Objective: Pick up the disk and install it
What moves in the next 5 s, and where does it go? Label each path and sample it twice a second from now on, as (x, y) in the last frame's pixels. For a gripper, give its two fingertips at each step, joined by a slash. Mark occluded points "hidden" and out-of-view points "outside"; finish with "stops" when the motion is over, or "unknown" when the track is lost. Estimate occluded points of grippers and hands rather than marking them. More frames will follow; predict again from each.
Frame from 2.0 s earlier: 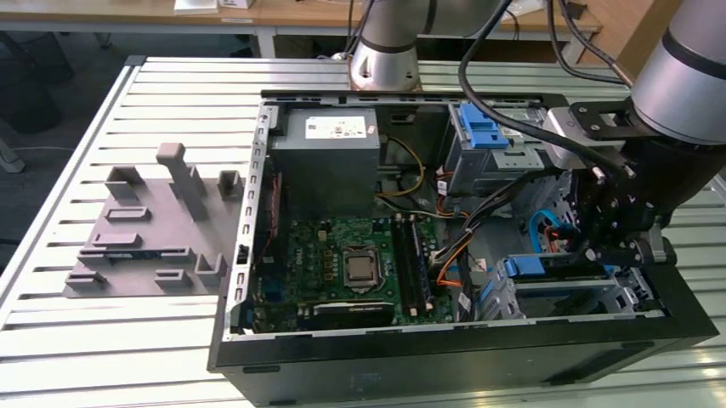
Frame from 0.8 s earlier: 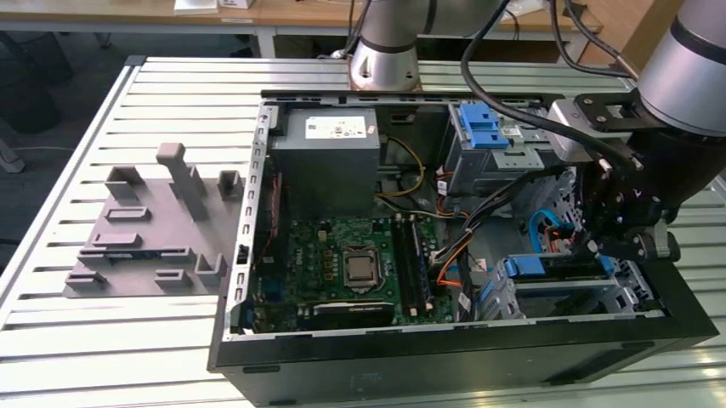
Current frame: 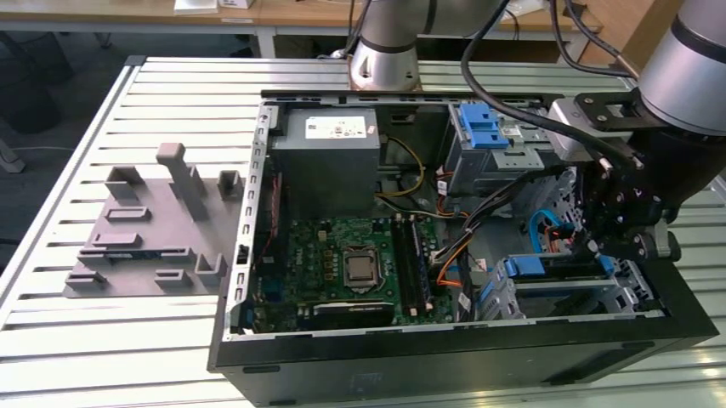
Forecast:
gripper: (584, 251)/(585, 252) (585, 250)/(586, 251) (587, 248)/(587, 249) (589, 246)/(589, 246) (589, 244)/(590, 244) (582, 245)/(582, 245) (579, 241)/(579, 242) (580, 237)/(580, 238) (577, 236)/(578, 237) (577, 235)/(577, 235) (576, 230)/(576, 231)

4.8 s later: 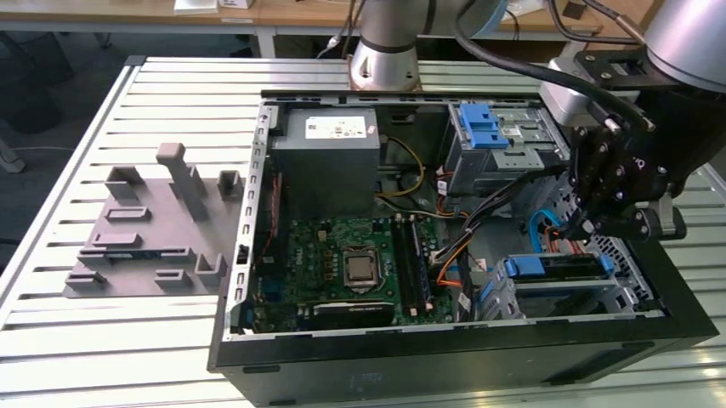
gripper: (577, 233)/(577, 233) (574, 227)/(575, 227) (572, 224)/(573, 224) (569, 221)/(571, 225) (565, 220)/(569, 228) (564, 220)/(570, 232) (563, 222)/(569, 234) (563, 226)/(566, 231) (560, 219)/(562, 224) (560, 226)/(562, 231) (559, 231)/(562, 236)

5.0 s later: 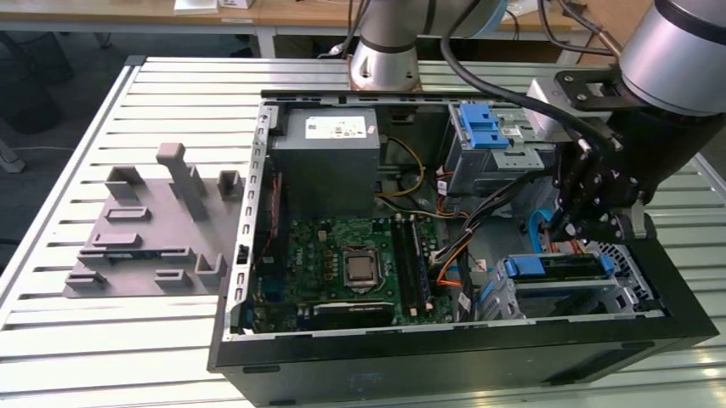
gripper: (559, 231)/(562, 236) (560, 236)/(562, 241) (561, 240)/(563, 245) (562, 245)/(565, 251) (564, 249)/(566, 254) stops

